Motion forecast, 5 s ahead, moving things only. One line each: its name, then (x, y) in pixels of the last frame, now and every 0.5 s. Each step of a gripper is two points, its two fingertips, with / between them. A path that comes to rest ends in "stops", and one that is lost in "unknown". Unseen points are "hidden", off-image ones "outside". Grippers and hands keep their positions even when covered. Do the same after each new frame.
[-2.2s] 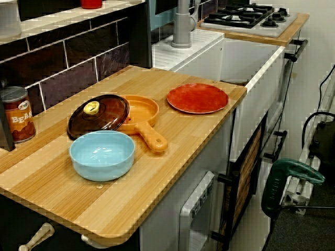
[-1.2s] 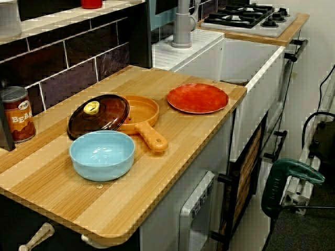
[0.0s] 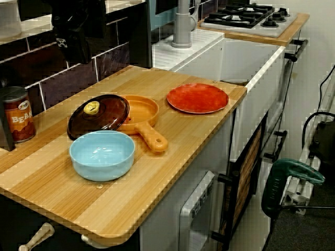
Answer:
black robot gripper: (82, 62)/(96, 37) (81, 74)/(95, 49) (80, 87)/(94, 60) (79, 99)/(93, 71) (82, 105)/(96, 78) (85, 108)/(98, 82) (85, 112)/(98, 85) (85, 115)/(97, 88) (88, 120)/(100, 92) (91, 124)/(102, 95) (94, 126)/(105, 98)

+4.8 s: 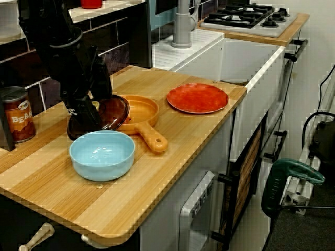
brown glass lid with yellow knob: (98, 117) (98, 117) (98, 117) (98, 117) (98, 117) (99, 117) (99, 117) (111, 108) (122, 99) (139, 93) (159, 89)
black robot gripper: (93, 127)/(104, 98) (94, 125)/(105, 97) (92, 124)/(102, 98) (90, 123)/(99, 99) (90, 122)/(99, 100) (90, 121)/(98, 102) (91, 120)/(97, 104) (102, 109)/(109, 94) (114, 98)/(121, 85) (131, 92)/(138, 79) (152, 87)/(159, 75)

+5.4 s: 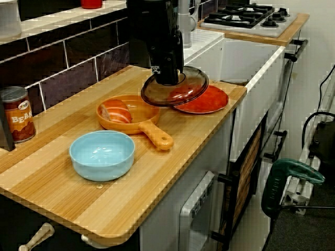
brown glass lid with yellow knob: (175, 86) (156, 91) (137, 96) (130, 99) (132, 100) (133, 101) (131, 104) stops
black robot gripper: (168, 84)/(175, 72) (149, 89)/(157, 77) (131, 93)/(138, 81) (124, 96)/(131, 83) (125, 97)/(133, 84) (126, 99)/(134, 85) (123, 102)/(134, 85) (126, 101)/(138, 83) (133, 97)/(144, 79) (146, 91)/(157, 74) (178, 84)/(188, 68)

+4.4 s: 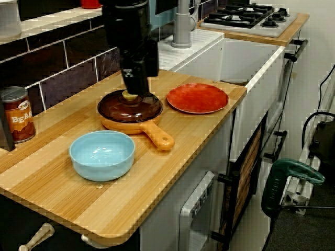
black robot gripper: (138, 94)/(150, 76) (173, 83)/(183, 67) (197, 86)/(208, 71) (207, 94)/(217, 80) (206, 105)/(217, 91) (206, 116)/(217, 102) (198, 121)/(209, 107) (187, 124)/(199, 110) (176, 127)/(188, 113) (175, 128)/(187, 115) (175, 131)/(186, 118)

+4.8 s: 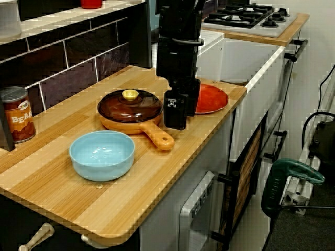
black robot gripper: (174, 129)/(186, 116) (175, 134)/(187, 120) (176, 135)/(187, 121) (177, 128)/(189, 115) (178, 122)/(190, 108) (181, 120)/(192, 106) (183, 118)/(194, 104) (185, 116)/(196, 102) (189, 114)/(200, 101) (191, 113)/(202, 99) (192, 113)/(204, 99)

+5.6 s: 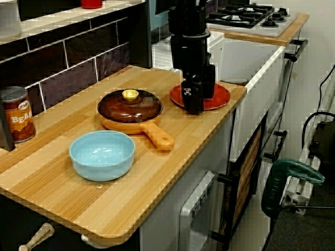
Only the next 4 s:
black robot gripper: (194, 112)/(205, 98) (200, 107)/(210, 93) (205, 101)/(216, 87) (204, 100)/(214, 86) (197, 102)/(207, 88) (191, 104)/(200, 89) (178, 118)/(179, 101) (162, 136)/(154, 115) (140, 157)/(129, 131)

